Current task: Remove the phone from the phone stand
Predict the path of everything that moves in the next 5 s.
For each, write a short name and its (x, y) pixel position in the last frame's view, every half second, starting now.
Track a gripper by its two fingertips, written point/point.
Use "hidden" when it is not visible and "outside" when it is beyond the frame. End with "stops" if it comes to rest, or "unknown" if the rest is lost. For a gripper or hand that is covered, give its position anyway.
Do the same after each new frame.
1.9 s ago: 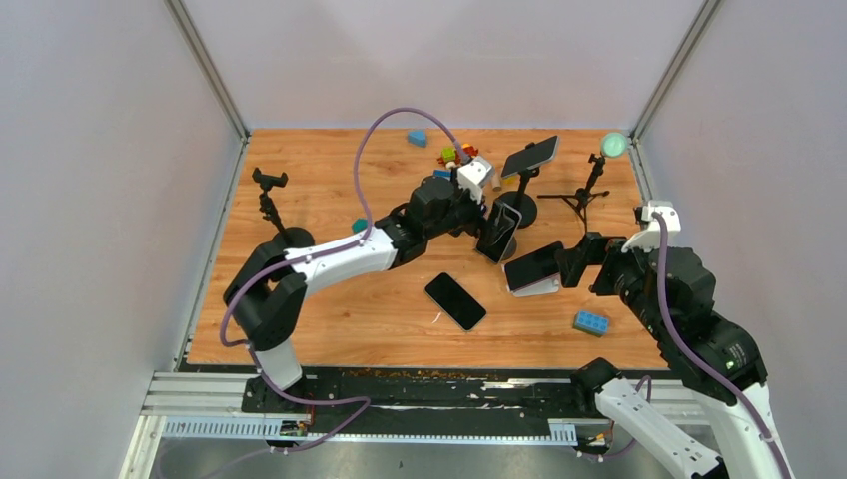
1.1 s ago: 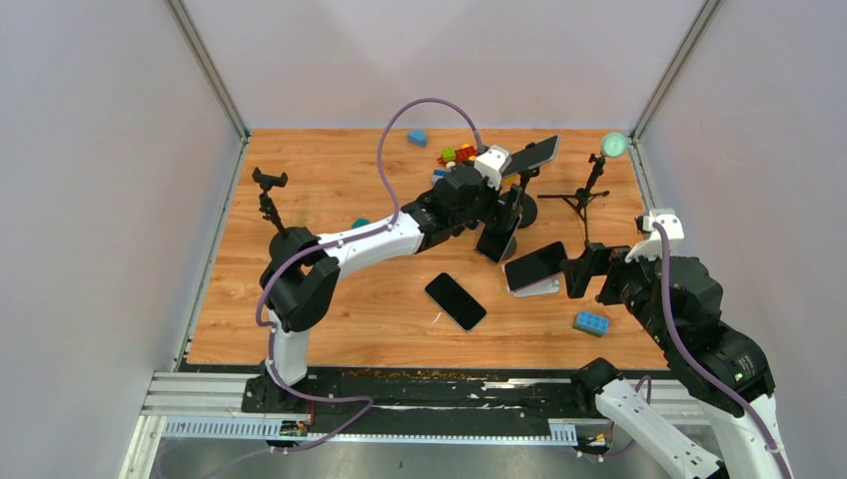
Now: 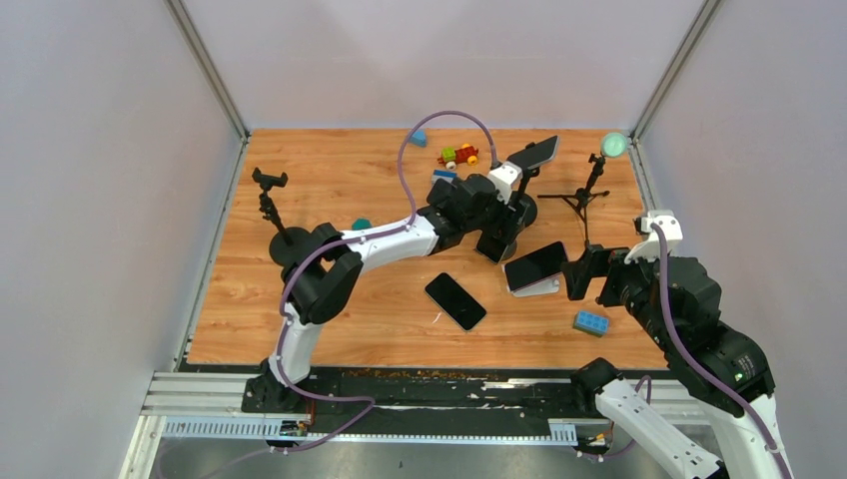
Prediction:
robot's left gripper: (495, 209)/(523, 228) (497, 212)/(520, 227) (499, 214)/(522, 229) (499, 216)/(521, 232) (494, 219)/(516, 236) (487, 222)/(508, 239) (494, 221)/(514, 237) (493, 216)/(514, 231) (497, 212)/(512, 222) (489, 215)/(516, 236) (494, 207)/(522, 228)

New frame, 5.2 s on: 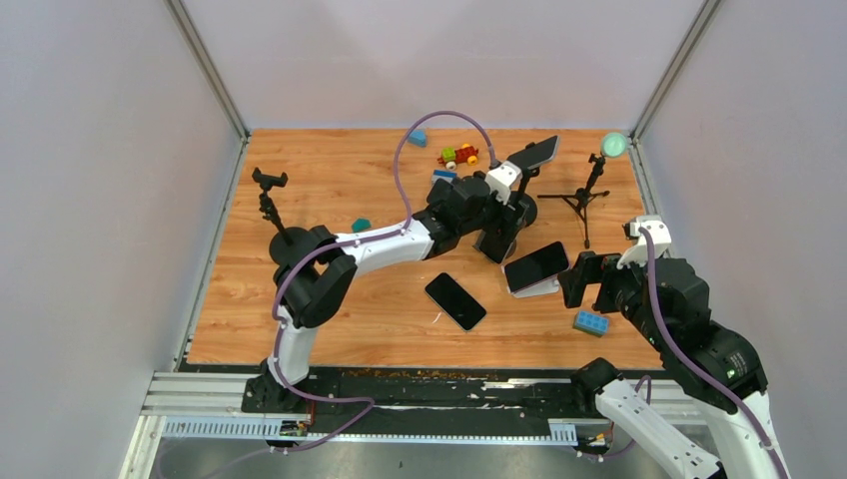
black phone with silver edge: (500, 232) (500, 232) (500, 232) (500, 232) (500, 232) (501, 230) (497, 229) (454, 244) (418, 265) (412, 270) (412, 270)
robot's left gripper: (497, 204)/(525, 224) (497, 210)/(525, 229) (500, 207)/(527, 225) (502, 212)/(525, 228) (503, 213)/(525, 229) (504, 212)/(526, 228) (503, 202)/(526, 218) (461, 219)/(484, 236) (412, 244)/(437, 256) stops

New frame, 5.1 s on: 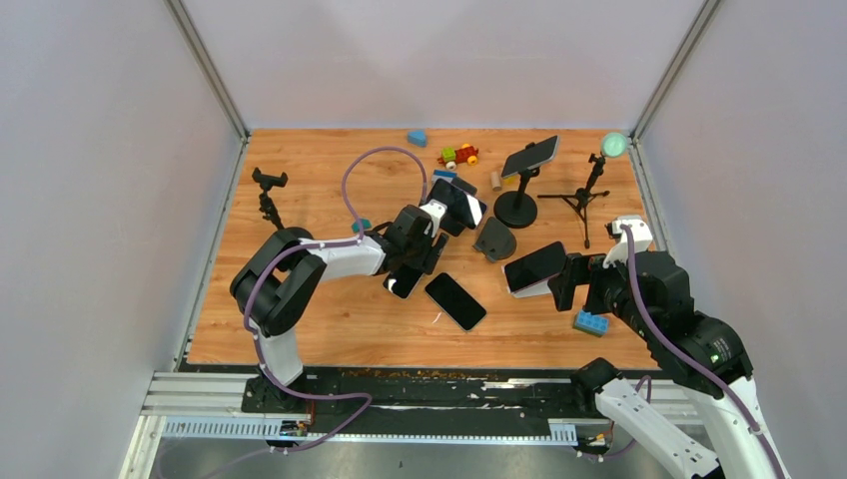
robot's left gripper: (410, 249)/(434, 262) (408, 248)/(436, 262) (405, 236)/(434, 251) (456, 232)/(478, 257) (529, 248)/(542, 283) (544, 244)/(555, 279) (545, 249)/(554, 283) stops
robot's right gripper: (551, 281)/(595, 276) (551, 281)/(595, 276) (551, 281)/(595, 276) (557, 277)/(602, 273) (571, 268)/(617, 267) (573, 271)/(619, 270) (571, 274)/(617, 274) stops

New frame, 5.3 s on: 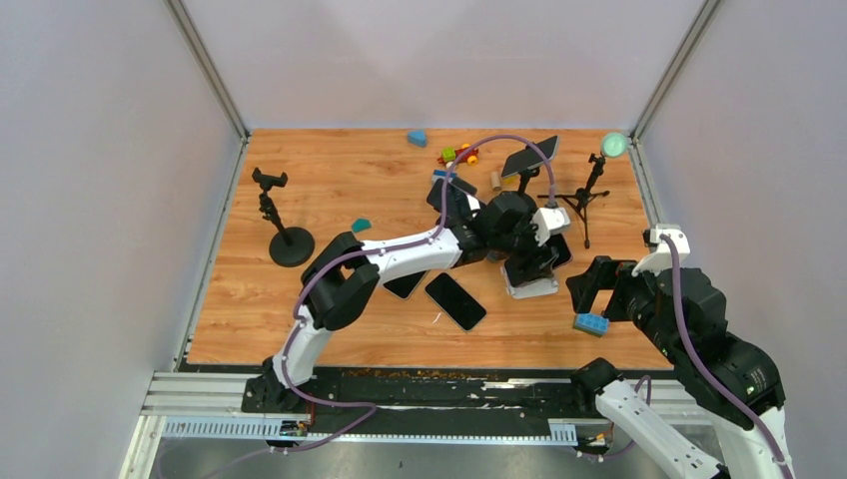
black phone with lilac edge: (537, 259) (494, 247) (444, 240) (401, 252) (385, 254) stops
robot's left gripper: (543, 248)/(552, 274) (520, 228)/(533, 252) (434, 229)/(454, 248) (380, 238)/(406, 249) (364, 242)/(390, 252) (375, 241)/(399, 252) (380, 243)/(404, 254) (379, 243)/(406, 255) (375, 245)/(402, 258) (367, 224)/(399, 237) (354, 215)/(389, 217)
robot's right gripper: (570, 279)/(615, 279) (569, 279)/(615, 280) (560, 282)/(604, 281) (558, 280)/(601, 279) (558, 280)/(601, 279) (555, 279)/(599, 278) (555, 279)/(598, 278) (554, 279)/(598, 278) (554, 279)/(598, 278) (554, 279)/(597, 278) (542, 277)/(584, 275)

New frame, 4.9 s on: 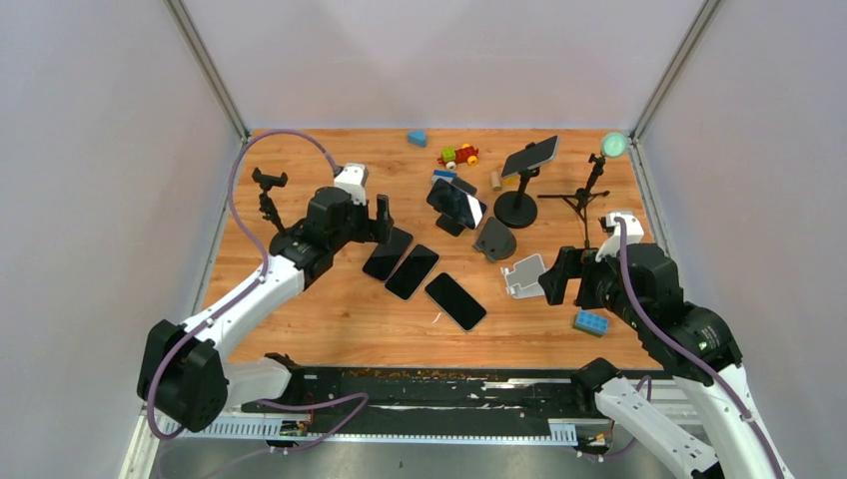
robot's left gripper: (356, 215)/(391, 220) (348, 211)/(380, 201) (401, 211)/(426, 193) (424, 218)/(444, 191) (433, 226)/(450, 197) (442, 221)/(457, 192) (447, 218)/(460, 190) (450, 210)/(454, 200) (450, 212)/(456, 197) (451, 215)/(461, 190) (453, 212)/(465, 181)
robot's right gripper: (542, 277)/(584, 275) (543, 279)/(585, 276) (542, 283)/(584, 280) (548, 285)/(591, 282) (551, 288)/(595, 285) stops

